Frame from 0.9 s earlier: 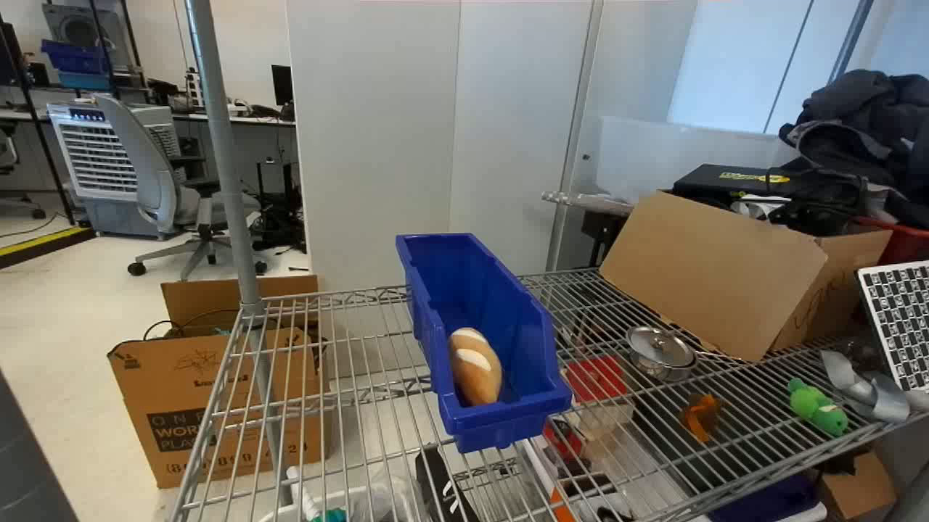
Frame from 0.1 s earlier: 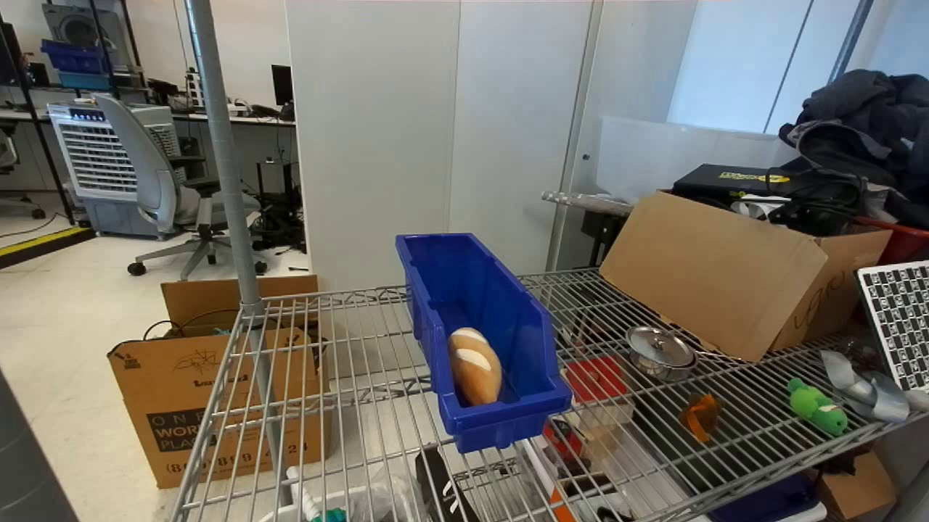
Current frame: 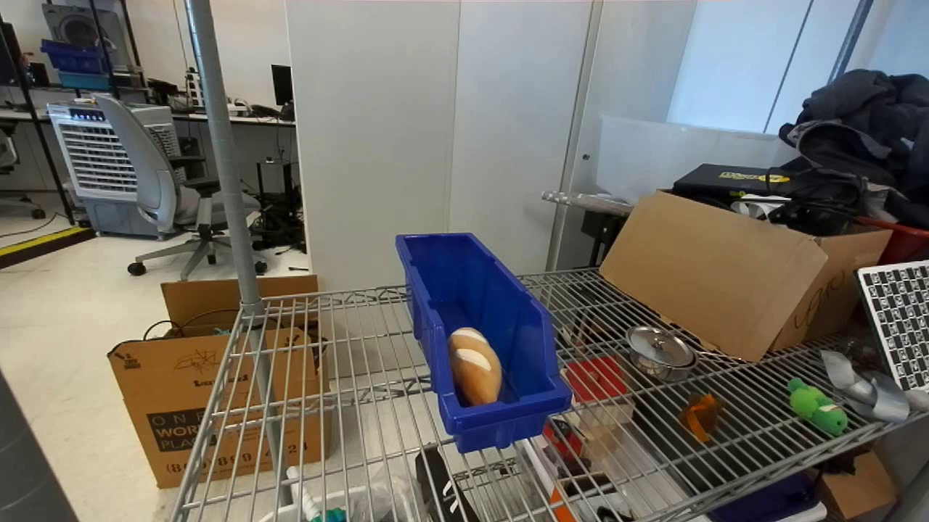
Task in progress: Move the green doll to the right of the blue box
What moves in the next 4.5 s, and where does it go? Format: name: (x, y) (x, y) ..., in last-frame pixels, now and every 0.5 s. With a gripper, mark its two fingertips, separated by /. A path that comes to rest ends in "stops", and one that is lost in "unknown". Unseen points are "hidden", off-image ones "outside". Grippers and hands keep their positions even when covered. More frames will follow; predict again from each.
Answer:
green doll: (817, 407) (817, 407) (817, 407) (817, 407) (818, 405) (761, 392) (683, 374) (605, 356) (579, 362) (572, 366)
gripper: outside (899, 295)/(852, 303) (848, 374)/(796, 386) (845, 396)/(797, 406) (829, 405)/(811, 408) (753, 336)/(748, 337) (631, 309)/(627, 310) (593, 341)/(589, 342) (581, 357)/(571, 362) (584, 334)/(553, 345)

